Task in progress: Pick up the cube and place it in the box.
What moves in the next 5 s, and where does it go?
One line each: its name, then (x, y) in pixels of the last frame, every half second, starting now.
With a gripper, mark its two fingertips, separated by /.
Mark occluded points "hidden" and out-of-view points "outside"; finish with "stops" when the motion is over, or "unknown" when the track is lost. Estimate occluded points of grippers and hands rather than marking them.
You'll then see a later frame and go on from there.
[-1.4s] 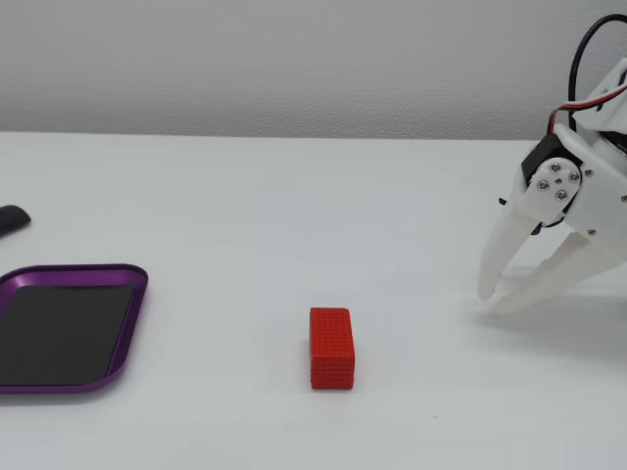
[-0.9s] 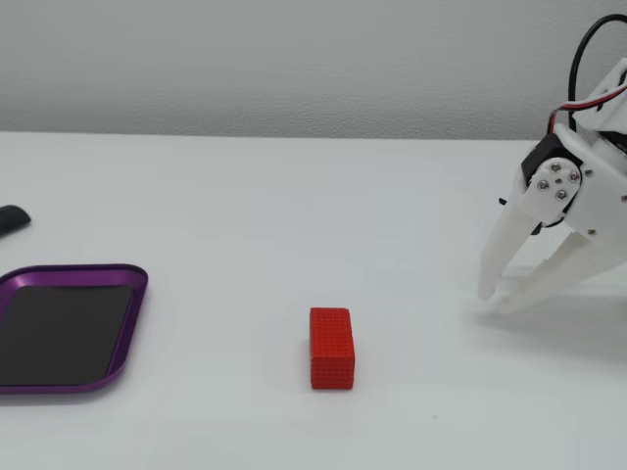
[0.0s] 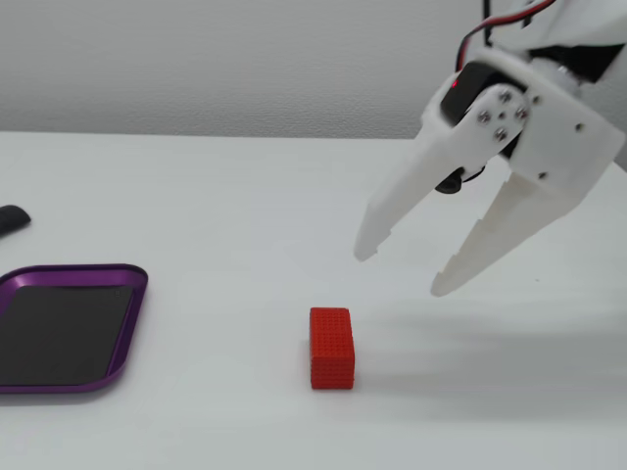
red block: (331, 349) (331, 349) (331, 349) (347, 355) (303, 295) (126, 115) (51, 231) (54, 283) (40, 287) (25, 291) (23, 292)
white robot gripper: (361, 258)/(436, 293) (262, 358)/(399, 377) (288, 344)/(385, 355) (317, 345)/(378, 350) (279, 274)/(334, 287) (117, 89)/(156, 135) (51, 196)/(87, 236) (76, 215)/(125, 251) (168, 140)/(257, 190) (259, 64)/(388, 130) (345, 82)/(440, 176)

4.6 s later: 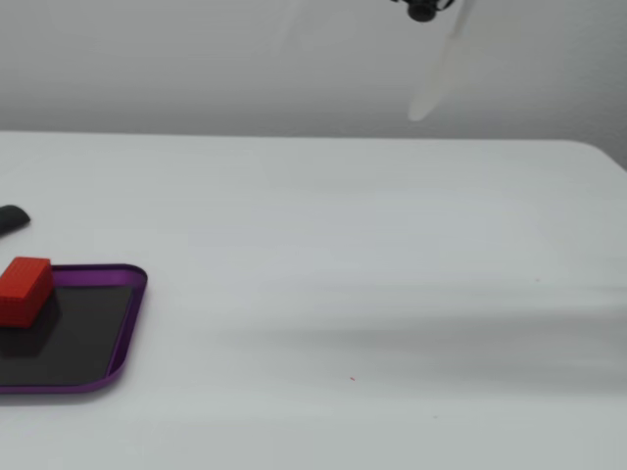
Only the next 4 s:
white robot gripper: (277, 49)/(414, 117) (361, 91)/(446, 191) (385, 192)/(464, 282) (453, 286)/(489, 311) (478, 301)/(492, 310) stops

